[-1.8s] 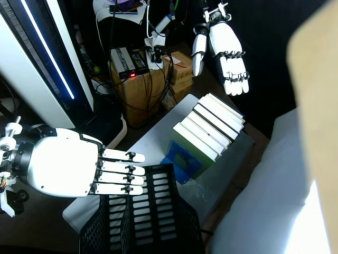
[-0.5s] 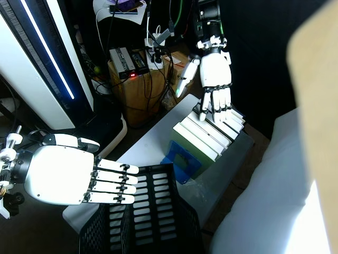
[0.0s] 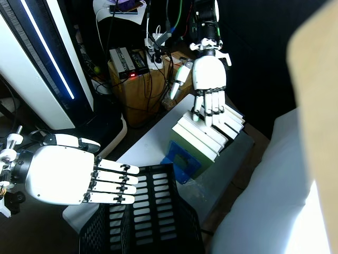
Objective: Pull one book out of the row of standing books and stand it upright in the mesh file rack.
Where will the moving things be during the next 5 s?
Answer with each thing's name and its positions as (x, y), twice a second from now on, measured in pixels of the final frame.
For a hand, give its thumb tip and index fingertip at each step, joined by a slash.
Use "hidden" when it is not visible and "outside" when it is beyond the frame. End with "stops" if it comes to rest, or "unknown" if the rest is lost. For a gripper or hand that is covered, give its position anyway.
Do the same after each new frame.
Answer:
cream hardcover book: (200, 135) (194, 130) (187, 126) (183, 123) (182, 122) stops
left robot hand: (100, 146)/(139, 170) (98, 149)/(135, 173) (95, 152)/(133, 176) (93, 154)/(131, 177) (95, 152)/(132, 170) (99, 148)/(134, 161) (112, 137)/(144, 140) (140, 112)/(166, 103) (150, 104)/(174, 92) (155, 100)/(180, 87) (159, 99)/(184, 85)
right robot hand: (172, 98)/(195, 121) (162, 88)/(186, 113) (152, 77)/(173, 106) (143, 71)/(163, 100) (153, 67)/(174, 92) (167, 64)/(190, 84) (186, 61)/(212, 77) (210, 61)/(243, 70) (216, 60)/(249, 67) (218, 59)/(250, 64) (218, 58)/(249, 63)

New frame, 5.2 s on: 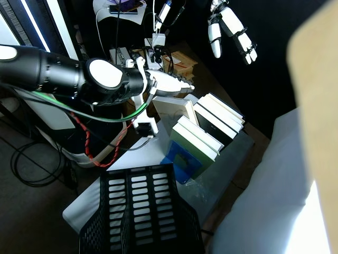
cream hardcover book: (181, 121) (181, 121) (181, 121) (181, 123) (180, 126) (180, 128) (180, 127) (182, 126) (185, 125) (189, 124) (195, 124)
left robot hand: (160, 99)/(186, 85) (161, 102)/(186, 89) (160, 103)/(185, 93) (160, 107)/(180, 100) (159, 109)/(174, 103) (160, 109)/(173, 104) (161, 109)/(175, 104) (164, 109)/(179, 103) (168, 108)/(184, 102) (173, 107)/(189, 101) (178, 106)/(196, 100)
right robot hand: (218, 58)/(249, 63) (217, 57)/(250, 61) (218, 56)/(251, 60) (218, 56)/(250, 60) (220, 53)/(251, 57) (221, 51)/(250, 54) (220, 51)/(250, 55) (221, 51)/(251, 55) (221, 51)/(251, 55) (222, 52)/(252, 56) (222, 54)/(252, 58)

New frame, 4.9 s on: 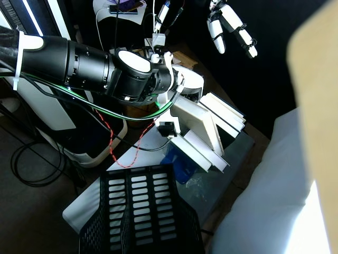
cream hardcover book: (193, 124) (202, 122) (215, 121) (231, 122) (240, 132) (231, 158) (206, 186) (184, 206) (172, 211) (166, 209) (162, 207)
left robot hand: (177, 106)/(194, 101) (184, 104)/(203, 99) (193, 103)/(217, 97) (205, 103)/(233, 94) (215, 105)/(248, 93) (207, 123)/(254, 109) (183, 149)/(229, 134) (160, 173)/(202, 159) (152, 183)/(190, 173) (151, 186)/(186, 180) (149, 187)/(180, 182)
right robot hand: (222, 53)/(252, 58) (222, 55)/(252, 59) (223, 56)/(253, 60) (222, 56)/(253, 62) (222, 58)/(252, 63) (221, 59)/(252, 64) (221, 60)/(252, 65) (221, 60)/(251, 66) (220, 60)/(250, 66) (219, 61)/(249, 67) (217, 60)/(247, 66)

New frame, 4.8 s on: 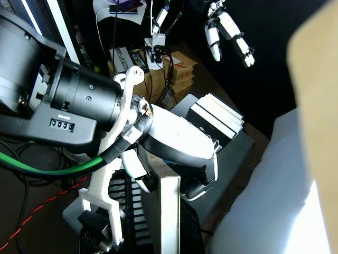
cream hardcover book: (161, 210) (163, 204) (164, 199) (168, 197) (172, 199) (171, 204) (168, 211) (167, 217) (167, 219) stops
left robot hand: (149, 190)/(181, 185) (149, 182)/(179, 176) (151, 175)/(178, 169) (159, 176)/(186, 168) (164, 181)/(191, 175) (165, 189)/(192, 184) (162, 197)/(189, 193) (160, 206)/(188, 202) (158, 208)/(186, 207) (157, 207)/(184, 209) (156, 208)/(182, 211)
right robot hand: (218, 61)/(248, 67) (216, 59)/(246, 64) (215, 56)/(245, 61) (218, 52)/(250, 56) (219, 52)/(251, 55) (219, 52)/(251, 56) (218, 53)/(250, 57) stops

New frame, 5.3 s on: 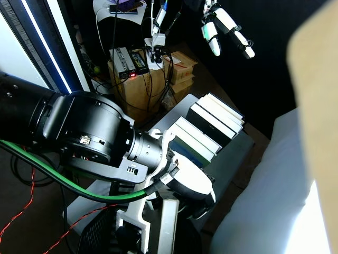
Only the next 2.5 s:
cream hardcover book: (163, 221) (164, 211) stops
left robot hand: (154, 209)/(181, 212) (161, 207)/(194, 212) (161, 206)/(198, 212) (161, 190)/(208, 187) (157, 147)/(219, 142) (148, 115)/(214, 129)
right robot hand: (218, 56)/(250, 58) (217, 57)/(249, 59) (217, 57)/(249, 59) (218, 56)/(251, 58) (218, 54)/(259, 57) (216, 52)/(267, 59)

